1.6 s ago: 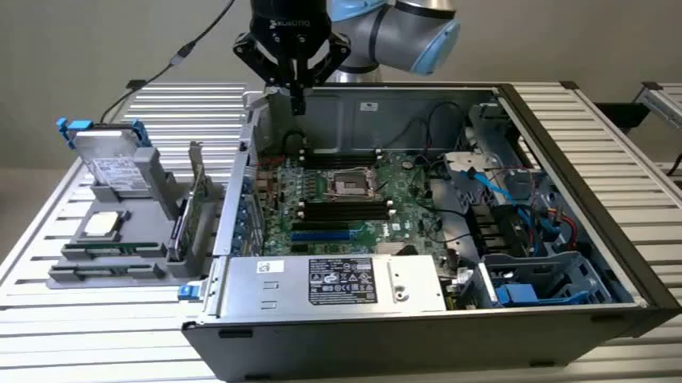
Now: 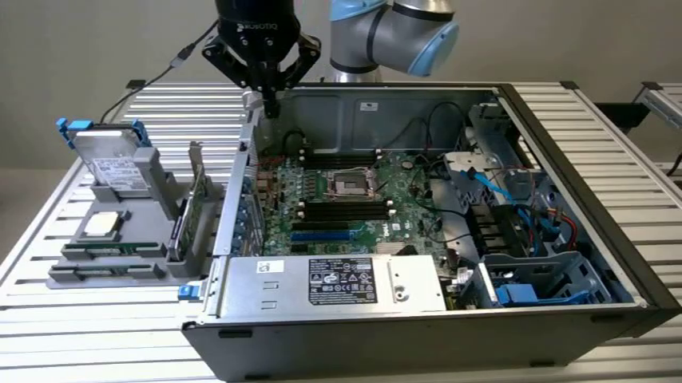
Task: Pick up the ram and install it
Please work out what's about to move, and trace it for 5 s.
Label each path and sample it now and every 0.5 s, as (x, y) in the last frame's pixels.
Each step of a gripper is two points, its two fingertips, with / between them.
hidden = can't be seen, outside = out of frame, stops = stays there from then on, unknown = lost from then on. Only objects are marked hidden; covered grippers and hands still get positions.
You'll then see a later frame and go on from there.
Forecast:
gripper: (273, 113)/(273, 113) (255, 116)/(254, 116) (237, 118)/(237, 118) (218, 120)/(218, 120) (200, 123)/(200, 123) (184, 125)/(184, 125) (175, 129)/(175, 129) (166, 133)/(166, 133) (157, 137)/(156, 137) (147, 142)/(147, 142) (138, 147)/(138, 147)

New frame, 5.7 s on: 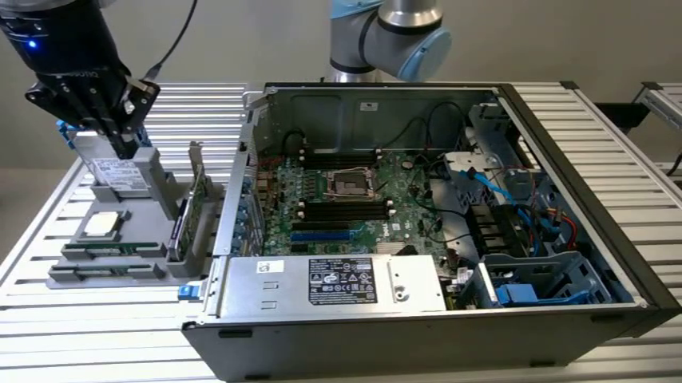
gripper: (128, 153)/(128, 153) (120, 158)/(120, 158) (112, 162)/(112, 162) (105, 166)/(105, 166) (97, 171)/(97, 171) (91, 177)/(91, 177) (85, 183)/(85, 183) (79, 190)/(79, 190) (76, 196)/(76, 196) (76, 201)/(76, 201) (77, 204)/(77, 204)

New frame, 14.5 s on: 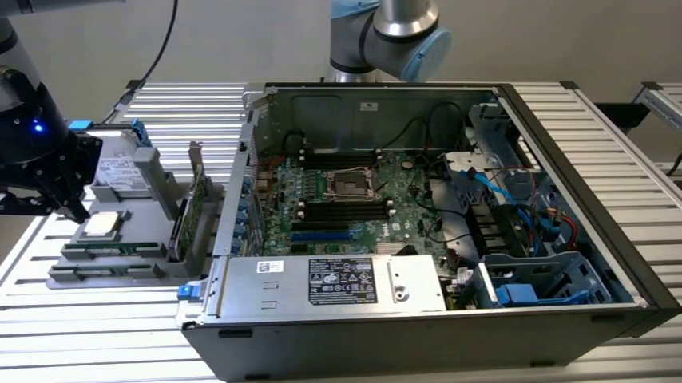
gripper: (77, 218)/(76, 218) (76, 219)/(76, 219) (75, 220)/(75, 220) (74, 221)/(74, 221) (74, 222)/(74, 222) (75, 224)/(75, 224) (76, 224)/(76, 225) (77, 224)/(77, 224) (77, 223)/(77, 225) (81, 218)/(75, 232) (85, 223)/(80, 236)

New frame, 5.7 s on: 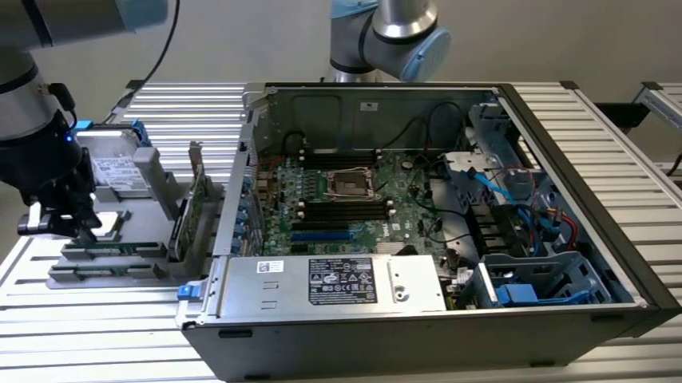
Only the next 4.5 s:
gripper: (90, 229)/(85, 242) (93, 233)/(88, 247) (95, 238)/(91, 251) (97, 242)/(92, 256) (98, 247)/(94, 260) (99, 252)/(95, 265) (100, 256)/(96, 269) (102, 261)/(98, 274) stops

